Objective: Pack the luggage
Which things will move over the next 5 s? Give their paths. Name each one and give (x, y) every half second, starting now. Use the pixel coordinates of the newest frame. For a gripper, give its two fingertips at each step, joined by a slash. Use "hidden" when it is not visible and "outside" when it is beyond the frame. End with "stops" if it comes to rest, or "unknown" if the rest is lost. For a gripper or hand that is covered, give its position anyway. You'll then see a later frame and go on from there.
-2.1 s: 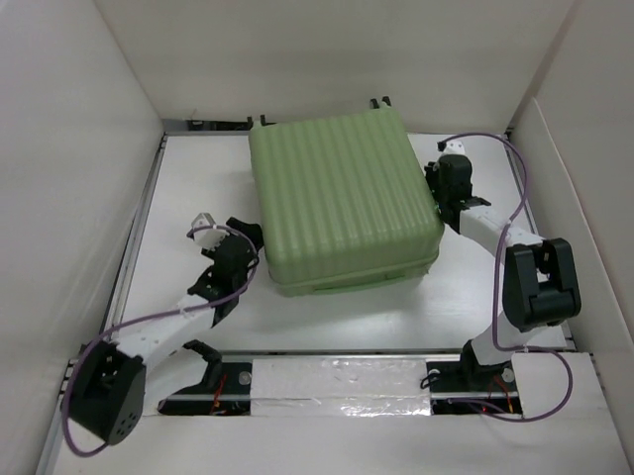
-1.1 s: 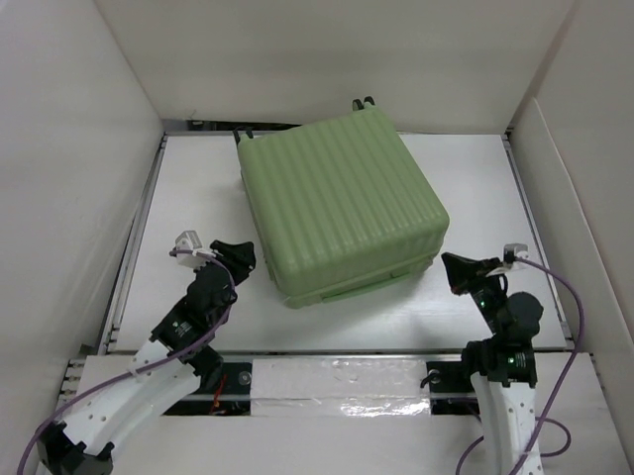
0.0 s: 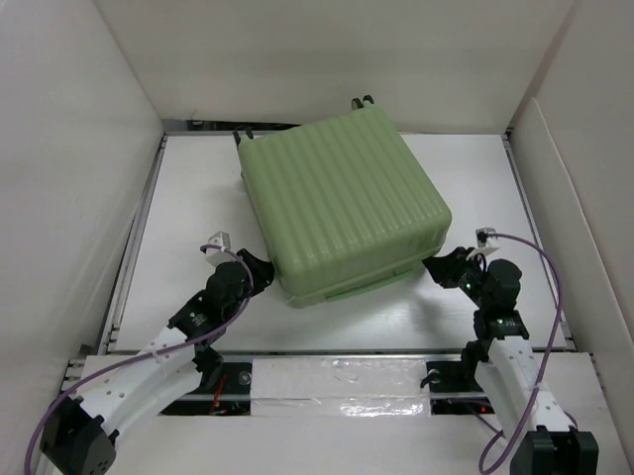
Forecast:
green hard-shell suitcase: (341, 206) (354, 201) (371, 197) (378, 194) (381, 193) (381, 193) (381, 192) (380, 190) (385, 193) (389, 194) (393, 192)
robot's left gripper: (264, 269)/(273, 264) (276, 255)/(284, 251) (284, 248)/(291, 244) (303, 260)/(310, 258) (309, 262)/(316, 260) (308, 262)/(317, 260) (307, 262)/(317, 262) (315, 261)/(324, 262) (313, 266)/(321, 267) (319, 268)/(327, 269) (333, 265)/(341, 265)
robot's right gripper: (423, 259)/(425, 259) (409, 263)/(409, 263) (426, 273)/(426, 273) (447, 254)/(447, 254) (409, 267)/(409, 267) (454, 253)/(456, 254) (442, 254)/(451, 257) (452, 245)/(453, 245) (463, 244)/(463, 244) (449, 258)/(449, 258) (362, 294)/(362, 294)

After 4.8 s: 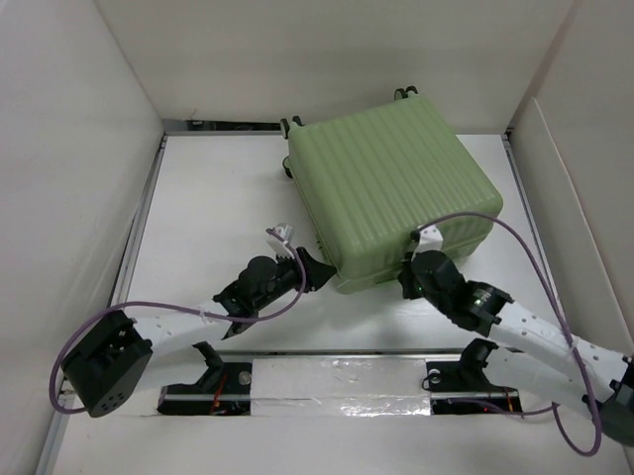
green hard-shell suitcase: (390, 194) (396, 188) (390, 197) (390, 198) (389, 198) (389, 198) (389, 199) (385, 202) (338, 190) (318, 192) (323, 190)
robot's left gripper: (328, 267)/(335, 268) (323, 257)/(337, 257) (251, 156)/(269, 136) (282, 148)/(296, 127) (284, 145)/(291, 125) (290, 120)/(297, 101) (297, 127)/(304, 107) (291, 125)/(293, 114) (213, 186)/(213, 174) (204, 222)/(209, 211) (211, 217)/(216, 207)
robot's right gripper: (397, 277)/(397, 277) (351, 287)/(351, 287) (332, 294)/(332, 294) (329, 296)/(329, 296) (328, 297)/(328, 297) (328, 297)/(328, 297) (328, 297)/(328, 297) (335, 297)/(335, 297) (374, 289)/(374, 289) (384, 276)/(384, 276) (402, 257)/(402, 257)

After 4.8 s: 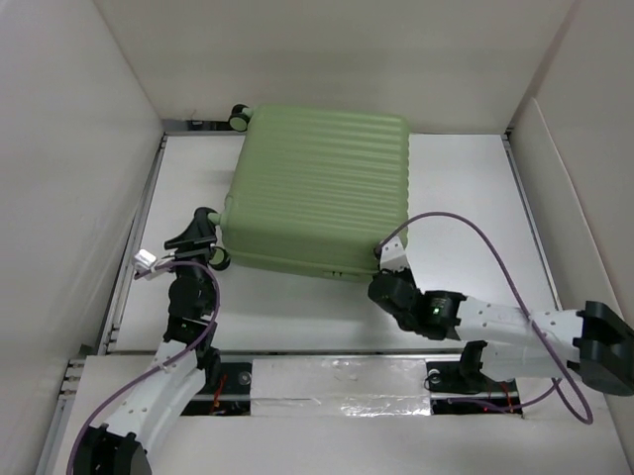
green hard-shell suitcase: (317, 193) (331, 185) (346, 177) (348, 177) (347, 177) (347, 176) (344, 175) stops
robot's left gripper: (200, 223)/(205, 211) (235, 219)/(242, 209) (246, 224)/(254, 217) (259, 243)/(275, 233) (272, 249)/(288, 243) (279, 252)/(291, 250) stops
robot's right gripper: (387, 274)/(387, 274) (421, 223)/(421, 223) (393, 254)/(393, 254) (441, 233)/(448, 233) (431, 231)/(441, 231) (440, 223)/(449, 223) (440, 219)/(449, 218) (436, 220)/(440, 222) (433, 228)/(436, 229) (434, 214)/(440, 211) (430, 214)/(437, 210)

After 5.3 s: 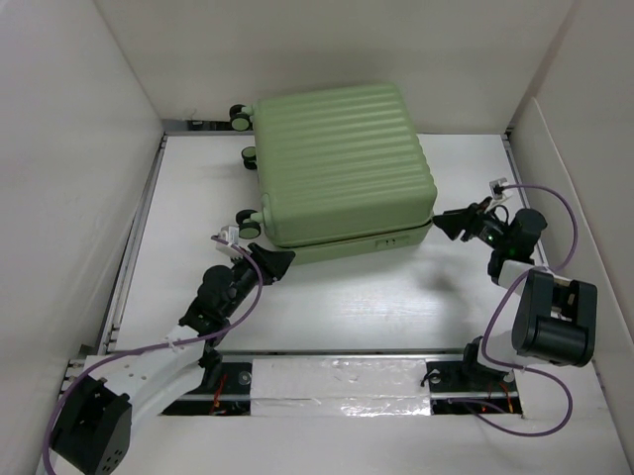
robot's left gripper: (283, 253)/(292, 252) (267, 236)/(285, 230) (239, 228)/(258, 209) (241, 224)/(258, 206) (243, 213)/(253, 203) (248, 216)/(259, 206) (250, 219)/(260, 209) (245, 198)/(255, 192) (365, 270)/(378, 276) (385, 260)/(399, 266) (395, 246)/(410, 250)
robot's right gripper: (434, 216)/(443, 212) (428, 221)/(436, 218) (428, 220)/(435, 219) (427, 221)/(436, 219) (426, 226)/(436, 224) (430, 228)/(439, 228) (437, 218)/(444, 218) (434, 218)/(440, 218) (437, 223)/(438, 225) (438, 225)/(438, 225) (436, 231)/(436, 231)

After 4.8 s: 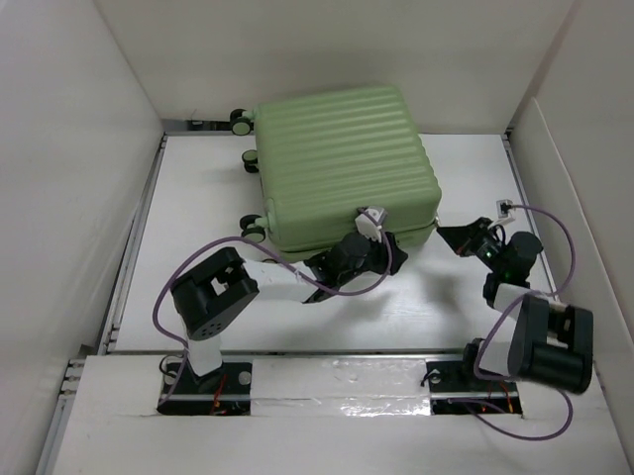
green hard-shell suitcase: (342, 175) (345, 177) (345, 178) (345, 178) (319, 175) (310, 175) (311, 176) (311, 176) (311, 180) (327, 181) (329, 183)
robot's left gripper: (392, 249)/(406, 253) (397, 250)/(414, 255) (256, 215)/(278, 201) (222, 241)/(235, 216) (237, 231)/(250, 209) (201, 209)/(208, 183) (203, 206)/(209, 176) (215, 194)/(217, 179) (217, 194)/(219, 180) (235, 197)/(235, 184) (236, 209)/(237, 196)
robot's right gripper: (438, 227)/(438, 227) (439, 239)/(439, 239) (435, 236)/(435, 236) (433, 235)/(433, 235) (389, 246)/(389, 246) (390, 253)/(390, 253) (391, 255)/(391, 255) (391, 255)/(391, 255) (395, 254)/(395, 254) (416, 241)/(424, 241) (426, 239)/(434, 242)

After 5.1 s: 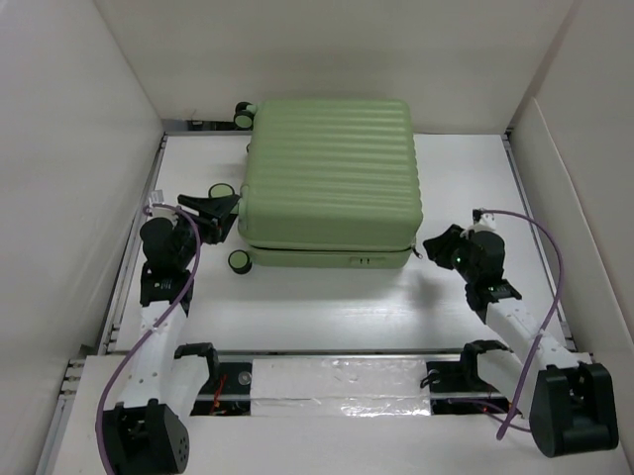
robot's left gripper: (237, 208)/(237, 196) (242, 211)/(241, 199) (245, 225)/(244, 213) (243, 223)/(243, 211) (243, 222)/(243, 211) (243, 222)/(243, 210) (244, 222)/(243, 210) (242, 220)/(242, 209) (229, 213)/(229, 202) (242, 220)/(242, 209) (245, 220)/(246, 209)
robot's right gripper: (425, 241)/(430, 243) (410, 244)/(415, 245) (411, 242)/(418, 244) (431, 247)/(431, 247) (414, 261)/(420, 260) (413, 253)/(418, 252) (415, 248)/(416, 248) (406, 258)/(406, 258) (388, 269)/(388, 269) (416, 259)/(416, 259) (421, 253)/(421, 253)

